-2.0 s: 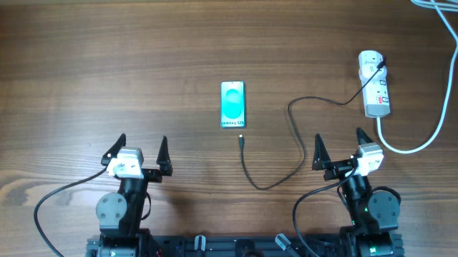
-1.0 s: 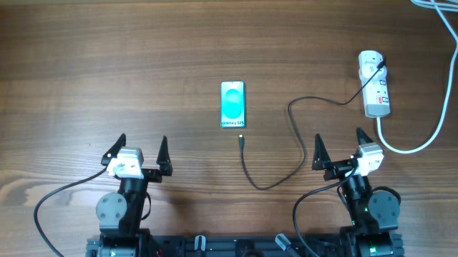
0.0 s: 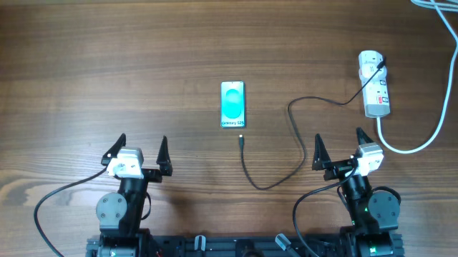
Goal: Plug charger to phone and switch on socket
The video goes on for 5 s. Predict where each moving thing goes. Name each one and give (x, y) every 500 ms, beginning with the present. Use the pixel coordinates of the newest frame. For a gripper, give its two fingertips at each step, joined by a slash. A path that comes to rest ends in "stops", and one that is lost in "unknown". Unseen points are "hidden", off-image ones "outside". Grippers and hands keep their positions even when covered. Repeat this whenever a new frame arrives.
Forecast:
robot's left gripper: (126, 135)/(164, 137) (126, 135)/(164, 137) (150, 136)/(180, 142) (157, 131)/(185, 144) (186, 90)/(204, 95) (203, 109)/(236, 104) (214, 109)/(253, 113) (232, 99)/(270, 96) (238, 108)/(274, 106) (239, 109)/(274, 107) (243, 106)/(278, 101)

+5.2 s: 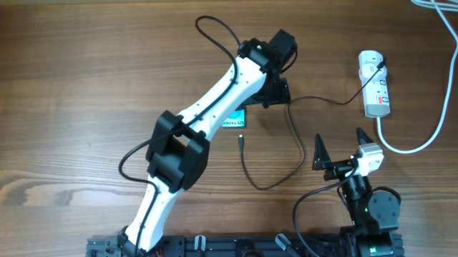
robot's left gripper: (244, 106)/(278, 102) (221, 106)/(254, 101) (220, 102)/(253, 100) (220, 101)/(253, 100) (219, 101)/(252, 101) (220, 99)/(253, 98) (219, 103)/(251, 102) (221, 101)/(253, 99) (217, 107)/(248, 106) (217, 107)/(247, 107) (220, 107)/(243, 106)

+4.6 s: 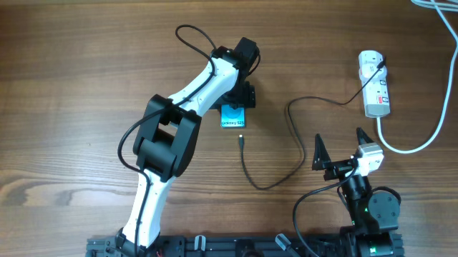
phone with turquoise screen: (233, 104) (232, 104) (235, 105) (255, 99) (254, 79) (245, 70) (235, 62) (233, 61) stops
robot's left gripper: (218, 107)/(246, 107) (220, 107)/(243, 106) (222, 113)/(245, 111) (248, 107)/(271, 100) (249, 89)/(260, 66) (243, 82)/(250, 56) (233, 75)/(237, 48) (230, 71)/(233, 44) stops

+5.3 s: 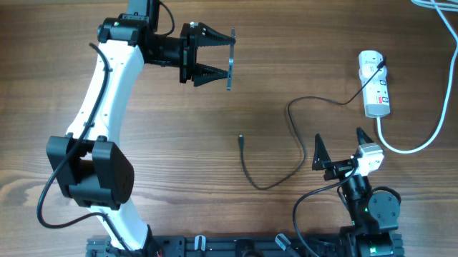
phone with turquoise screen: (230, 59) (231, 58) (231, 57) (229, 51) (225, 47) (225, 47) (226, 49) (227, 54) stops
robot's left gripper: (230, 72)/(233, 44) (230, 72)/(233, 44) (230, 69)/(233, 42) (229, 59)/(234, 36) (220, 58)/(229, 39) (218, 57)/(229, 41) (220, 59)/(230, 42) (223, 66)/(232, 47) stops

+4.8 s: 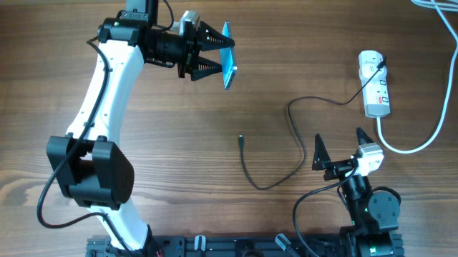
phone with turquoise screen: (228, 56) (228, 56) (229, 55) (227, 51) (223, 49) (216, 56) (207, 71) (203, 75) (200, 73) (197, 70) (204, 77)
robot's left gripper: (224, 66)/(232, 46) (225, 67)/(232, 46) (226, 67)/(233, 44) (228, 64)/(230, 39) (222, 61)/(222, 34) (214, 66)/(221, 43) (200, 81)/(218, 67) (191, 81)/(212, 71) (189, 76)/(211, 68) (185, 75)/(207, 70) (193, 81)/(215, 78)

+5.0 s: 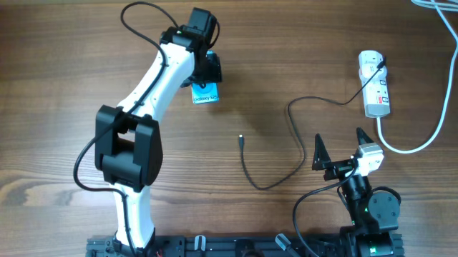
phone with turquoise screen: (204, 77) (206, 83) (223, 97) (232, 99) (234, 93) (239, 91) (242, 90) stops
robot's left gripper: (193, 81)/(215, 78) (196, 87)/(218, 85) (212, 104)/(233, 99) (230, 105)/(246, 92) (228, 101)/(243, 86) (233, 99)/(246, 83) (236, 98)/(248, 80) stops
robot's right gripper: (318, 135)/(356, 128) (318, 135)/(356, 128) (318, 135)/(356, 128) (318, 135)/(356, 128) (318, 135)/(356, 128) (318, 135)/(356, 128) (318, 135)/(356, 128) (310, 139)/(339, 131) (317, 143)/(333, 127) (312, 120)/(339, 121) (287, 144)/(316, 149)

